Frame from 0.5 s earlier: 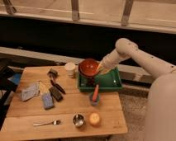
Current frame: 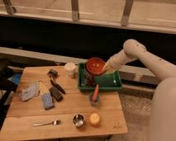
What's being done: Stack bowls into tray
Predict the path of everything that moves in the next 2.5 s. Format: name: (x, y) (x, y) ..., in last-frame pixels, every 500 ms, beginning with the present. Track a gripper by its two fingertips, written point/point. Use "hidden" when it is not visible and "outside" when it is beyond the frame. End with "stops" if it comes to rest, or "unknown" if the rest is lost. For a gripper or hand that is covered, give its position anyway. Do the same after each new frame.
red-brown bowl: (95, 67) (100, 65) (107, 68) (105, 71) (103, 75) (105, 77)
robot's right gripper: (104, 70)/(108, 73) (109, 69)/(112, 72) (117, 70)/(121, 73) (111, 73)/(116, 80) (107, 72)/(118, 84) (109, 70)/(120, 82)

